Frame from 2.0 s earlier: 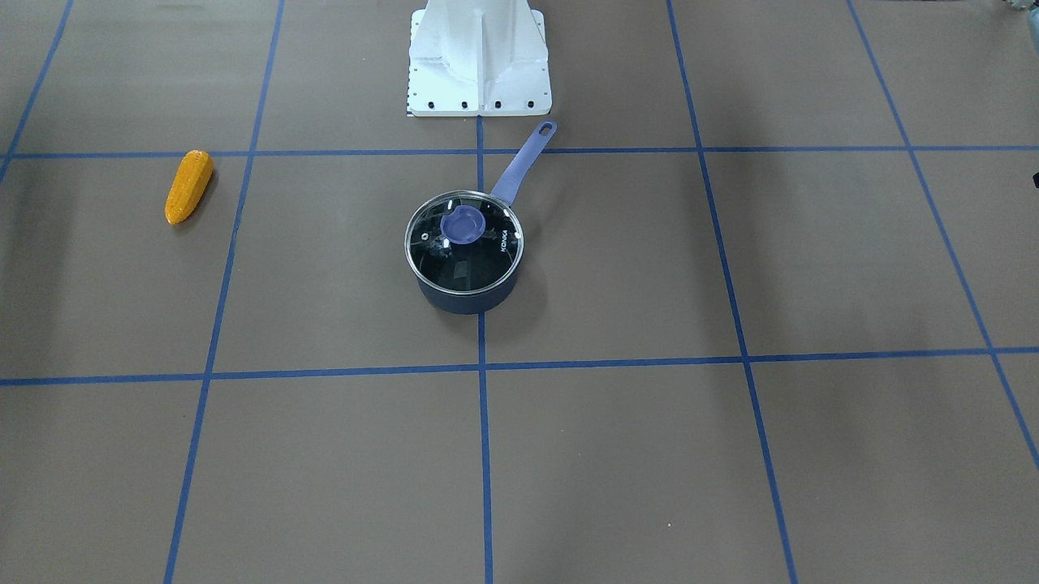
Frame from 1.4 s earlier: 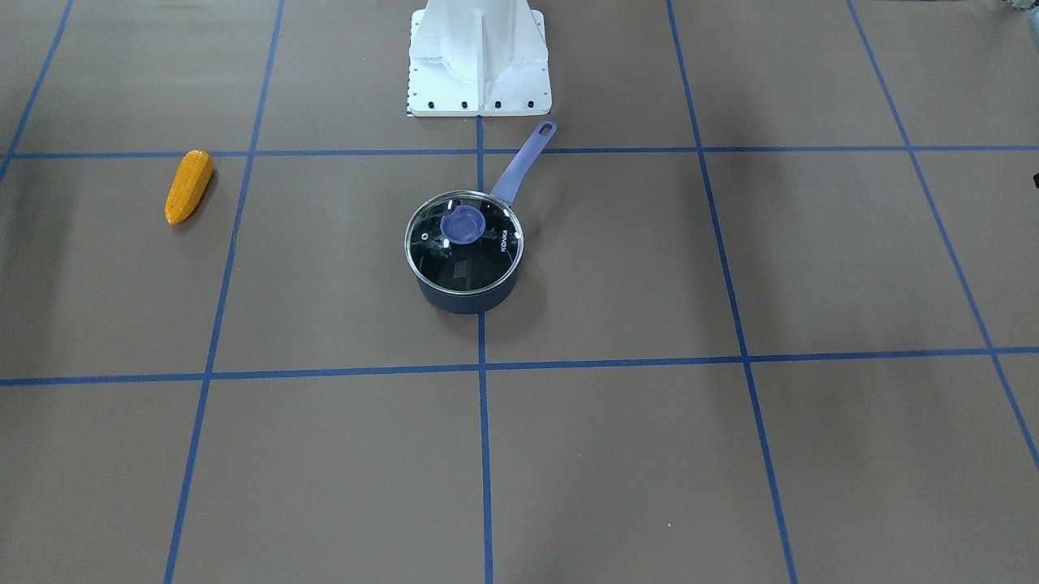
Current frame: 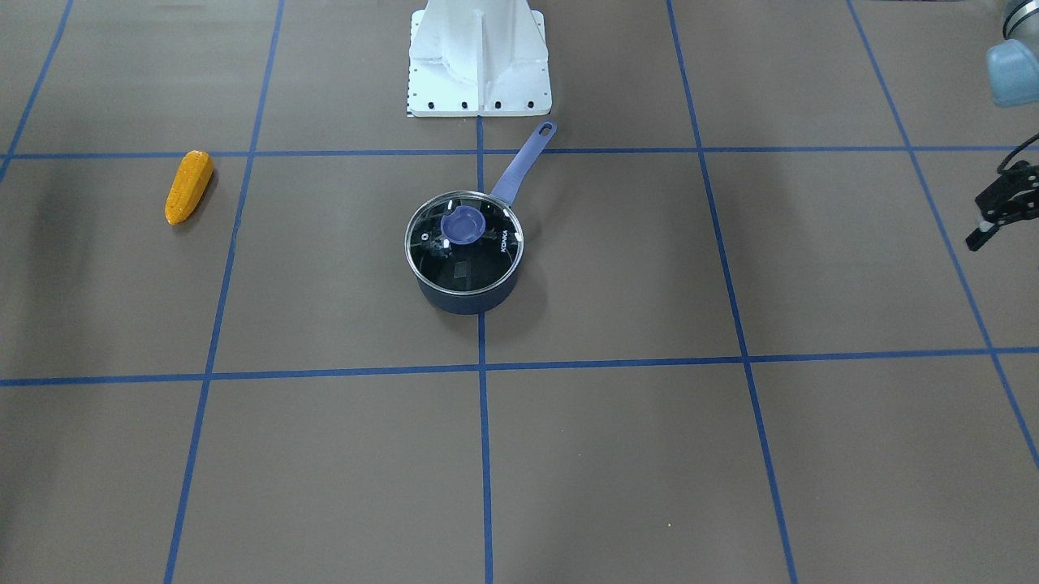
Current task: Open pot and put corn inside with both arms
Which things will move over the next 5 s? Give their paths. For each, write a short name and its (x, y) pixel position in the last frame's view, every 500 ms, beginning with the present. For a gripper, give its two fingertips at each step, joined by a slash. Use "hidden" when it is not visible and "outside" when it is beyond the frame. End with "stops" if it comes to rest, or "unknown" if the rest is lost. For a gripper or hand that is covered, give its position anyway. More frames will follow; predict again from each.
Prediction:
glass lid with blue knob: (464, 238) (464, 238) (464, 238) (464, 238) (464, 238) (464, 238) (464, 237) (462, 233) (513, 235) (639, 245) (707, 247)
robot's left gripper: outside/(972, 248) (827, 311)/(763, 295) (657, 277)/(590, 268) (536, 233)/(470, 232) (498, 231)/(435, 235) (494, 228)/(433, 233) (489, 231)/(439, 235) (485, 226)/(442, 229) (522, 208)/(477, 208) (666, 234)/(620, 226) (786, 240)/(745, 224)

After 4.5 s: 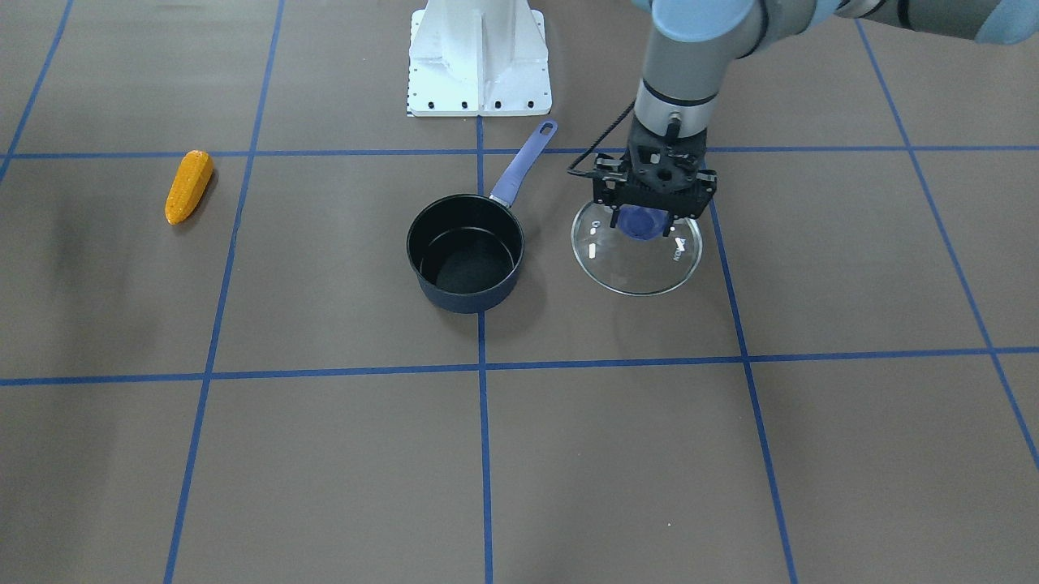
glass lid with blue knob: (636, 245) (704, 247) (772, 249) (800, 254) stops
robot's left gripper: (659, 233)/(613, 225) (783, 240)/(741, 225) (822, 242)/(784, 227) (831, 252)/(794, 237) (839, 255)/(787, 233) (949, 253)/(888, 231) outside outside stops
robot's right gripper: outside outside outside outside outside (11, 306)/outside (89, 278)/(15, 289) (157, 225)/(91, 224) (199, 190)/(139, 183) (221, 185)/(169, 178) (217, 191)/(183, 186)

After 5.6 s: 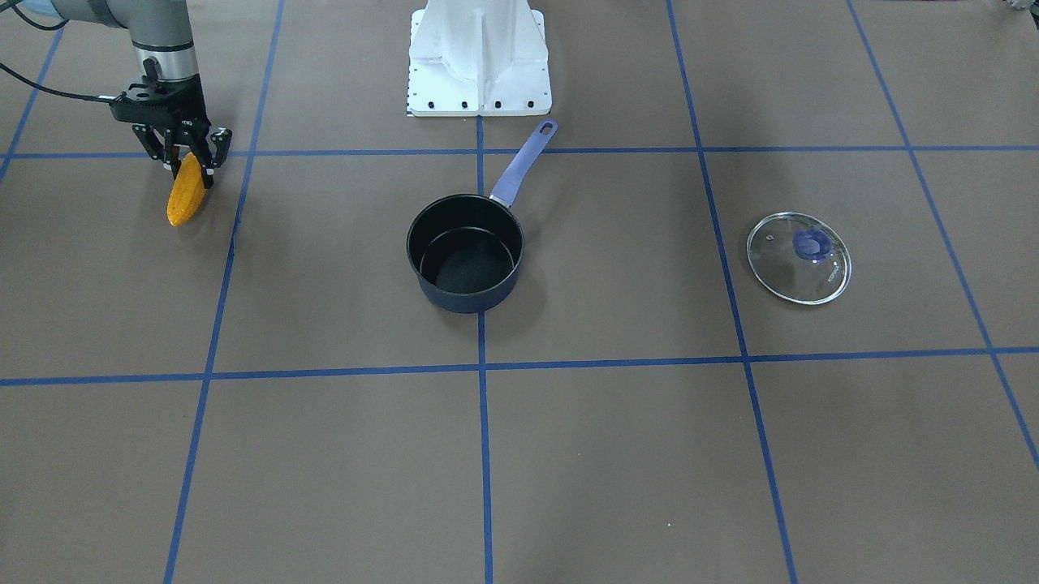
yellow corn cob: (187, 190) (194, 224) (212, 256) (315, 274) (432, 256) (462, 257) (479, 258) stops
robot's right gripper: (205, 196)/(179, 193) (193, 216)/(165, 215) (239, 251)/(208, 252) (344, 268)/(311, 269) (455, 258)/(425, 258) (506, 245)/(458, 243) (500, 259)/(437, 256) (366, 334)/(287, 337) (76, 374)/outside outside outside

